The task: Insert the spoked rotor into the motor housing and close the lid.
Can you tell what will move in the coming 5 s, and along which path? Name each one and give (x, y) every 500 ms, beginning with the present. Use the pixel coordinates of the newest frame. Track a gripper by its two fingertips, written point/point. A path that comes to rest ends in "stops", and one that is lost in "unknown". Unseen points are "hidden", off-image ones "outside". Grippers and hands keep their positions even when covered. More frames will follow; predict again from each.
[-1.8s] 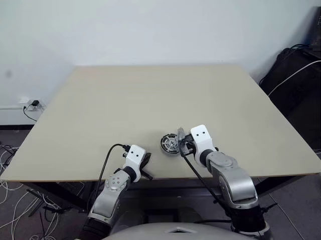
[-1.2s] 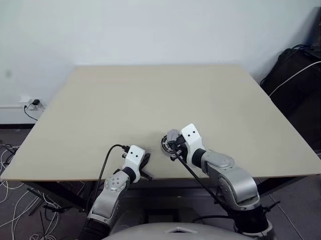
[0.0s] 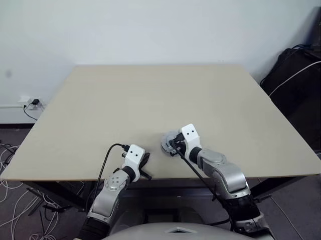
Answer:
left gripper: (147, 152)/(150, 153) (146, 151)/(149, 152) (146, 151)/(149, 152) (143, 146)/(146, 147) (140, 141)/(142, 142) (143, 140)/(145, 141) (144, 141)/(146, 142) (144, 141)/(146, 142) (144, 141)/(146, 142) (144, 141)/(146, 142) (150, 139)/(152, 140)
right gripper: (170, 141)/(174, 139) (167, 140)/(170, 136) (170, 126)/(173, 125) (169, 133)/(177, 131) (167, 140)/(182, 137) (164, 143)/(180, 137) (165, 143)/(180, 136) stops

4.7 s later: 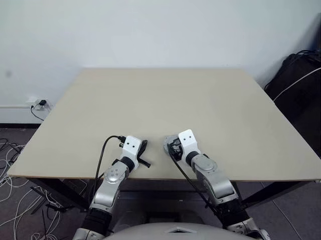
left gripper: (145, 140)/(147, 140) (153, 139)/(155, 140) (161, 138)/(162, 140) (168, 138)/(169, 140) (168, 138)/(169, 140) (169, 139)/(169, 140) (169, 139)/(169, 141) (168, 139)/(168, 141) (166, 139)/(167, 141) (165, 139)/(165, 141) (162, 139)/(163, 141)
right gripper: (168, 143)/(180, 137) (167, 143)/(179, 137) (167, 143)/(179, 137) (167, 143)/(179, 137) (170, 146)/(185, 141) (176, 146)/(192, 144) (180, 143)/(190, 148) (176, 145)/(181, 151) (176, 143)/(180, 153) (175, 141)/(179, 152) (174, 142)/(177, 151)

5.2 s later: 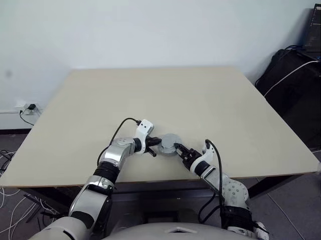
gray round lid: (170, 143) (169, 143) (168, 144) (169, 143) (168, 142) (166, 140) (163, 137) (159, 137) (150, 148) (150, 148) (147, 142)
gray motor housing: (170, 145) (169, 146) (168, 146) (169, 146) (168, 145) (166, 143) (163, 140) (159, 140) (150, 151) (150, 151) (147, 145)
left gripper: (161, 139)/(162, 141) (161, 139)/(161, 141) (160, 140)/(160, 142) (160, 141)/(160, 143) (153, 134)/(154, 136) (150, 138)/(150, 141) (147, 143)/(146, 151) (149, 142)/(149, 152) (152, 143)/(150, 154) (152, 144)/(150, 154) (148, 138)/(147, 147)
right gripper: (174, 143)/(177, 151) (173, 145)/(176, 152) (171, 147)/(174, 154) (172, 147)/(175, 153) (172, 145)/(175, 152) (172, 143)/(174, 150) (169, 141)/(171, 148) (166, 141)/(169, 149) (158, 151)/(162, 158) (159, 151)/(162, 158) (159, 150)/(168, 153)

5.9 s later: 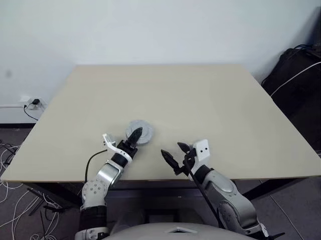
gray round lid: (139, 131) (139, 125) (143, 123) (142, 124) (141, 126) (139, 128) stops
gray motor housing: (139, 134) (139, 127) (143, 125) (142, 126) (141, 128) (139, 130) stops
left gripper: (142, 127)/(140, 136) (142, 121)/(140, 129) (145, 119)/(144, 127) (140, 122)/(142, 129) (125, 131)/(136, 135) (110, 140)/(129, 141) (104, 138)/(125, 138) stops
right gripper: (161, 149)/(178, 143) (162, 151)/(179, 144) (163, 152)/(180, 144) (166, 151)/(183, 144) (170, 148)/(189, 143) (175, 146)/(195, 142) (185, 142)/(206, 141) (187, 143)/(208, 142) (186, 140)/(207, 140) (185, 138)/(206, 136) (185, 136)/(206, 135)

